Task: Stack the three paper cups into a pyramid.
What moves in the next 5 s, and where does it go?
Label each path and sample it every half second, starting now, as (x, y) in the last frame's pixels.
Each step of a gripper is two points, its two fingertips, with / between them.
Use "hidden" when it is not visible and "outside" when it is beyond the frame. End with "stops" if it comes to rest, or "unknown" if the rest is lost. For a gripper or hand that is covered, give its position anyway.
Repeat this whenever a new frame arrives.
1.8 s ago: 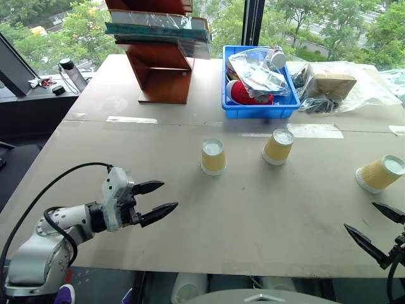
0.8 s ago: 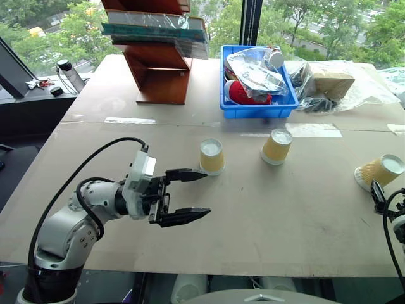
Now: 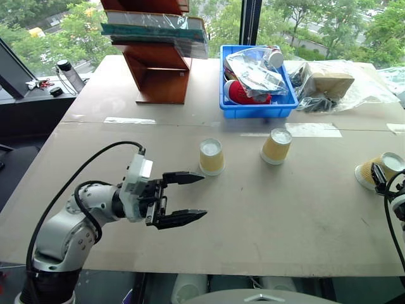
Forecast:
yellow paper cup: (379, 172) (381, 172) (308, 171) (284, 176) (259, 180) (235, 185) (224, 186) stops
yellow paper cup: (277, 147) (277, 147) (273, 145) (273, 145) (273, 145) (273, 145) (273, 145) (273, 145) (273, 145) (274, 144) (269, 167)
left gripper: (205, 177)/(208, 212) (199, 175)/(201, 211) (189, 183)/(193, 217) (182, 186)/(186, 220) (176, 189)/(179, 222) (171, 192)/(173, 225) (171, 195)/(174, 228) (164, 189)/(168, 221) (163, 183)/(167, 215) (163, 182)/(168, 213) (165, 180)/(169, 212)
right gripper: (402, 165)/(372, 162) (400, 159)/(379, 158) (321, 151)/(302, 167) (293, 156)/(278, 174) (264, 160)/(253, 181) (236, 165)/(230, 188) (221, 166)/(217, 192) (263, 135)/(248, 163) (282, 127)/(262, 145) (286, 128)/(266, 139) (276, 149)/(261, 165)

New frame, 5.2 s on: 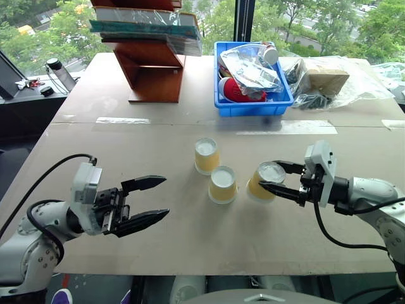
yellow paper cup: (265, 182) (263, 185) (261, 189) (258, 191) (257, 191) (256, 191) (255, 190) (254, 189) (253, 188) (256, 189) (256, 189)
left gripper: (166, 179)/(170, 210) (168, 173)/(173, 202) (170, 167)/(175, 194) (173, 158)/(184, 179) (187, 156)/(195, 177) (188, 166)/(189, 190) (185, 172)/(185, 199) (183, 177)/(182, 207) (185, 174)/(184, 203) (190, 155)/(195, 180) (204, 144)/(212, 161)
right gripper: (270, 162)/(258, 183) (271, 162)/(259, 186) (273, 161)/(260, 189) (278, 158)/(266, 194) (276, 166)/(263, 200) (271, 170)/(257, 201) (266, 171)/(254, 198) (262, 171)/(251, 194) (262, 169)/(249, 193) (269, 161)/(256, 195) (287, 164)/(271, 203)

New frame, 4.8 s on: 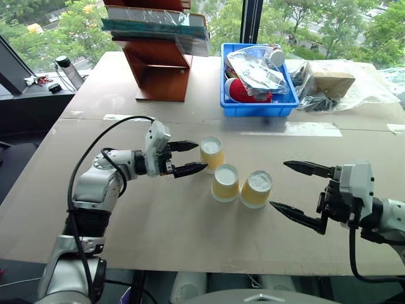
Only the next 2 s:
yellow paper cup: (212, 155) (213, 154) (225, 128) (239, 149) (248, 161)
left gripper: (199, 145)/(208, 165) (211, 142)/(218, 156) (220, 115)/(228, 131) (235, 134)/(242, 153) (246, 146)/(251, 166)
right gripper: (283, 163)/(269, 201) (293, 166)/(275, 205) (299, 167)/(279, 204) (322, 174)/(299, 211) (335, 180)/(312, 219)

